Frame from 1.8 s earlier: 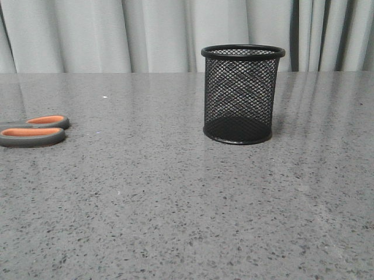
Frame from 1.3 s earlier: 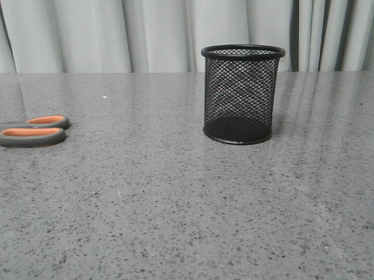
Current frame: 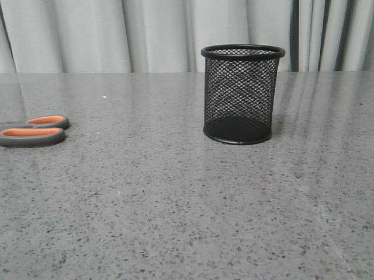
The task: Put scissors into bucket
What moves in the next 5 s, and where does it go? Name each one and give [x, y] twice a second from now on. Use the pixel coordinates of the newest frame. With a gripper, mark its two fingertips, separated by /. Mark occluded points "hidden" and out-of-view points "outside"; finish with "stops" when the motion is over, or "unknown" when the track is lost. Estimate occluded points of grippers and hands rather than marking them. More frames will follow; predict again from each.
grey and orange scissors: [29, 131] [29, 131] [29, 131] [29, 131] [29, 131] [29, 131] [29, 131] [33, 129] [36, 52] hidden hidden
robot's left gripper: outside outside outside outside outside outside outside outside [3, 77]/outside outside outside

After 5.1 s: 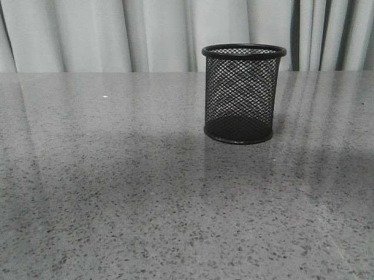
grey and orange scissors: hidden hidden hidden hidden hidden [274, 16] [273, 41] [270, 47] stops

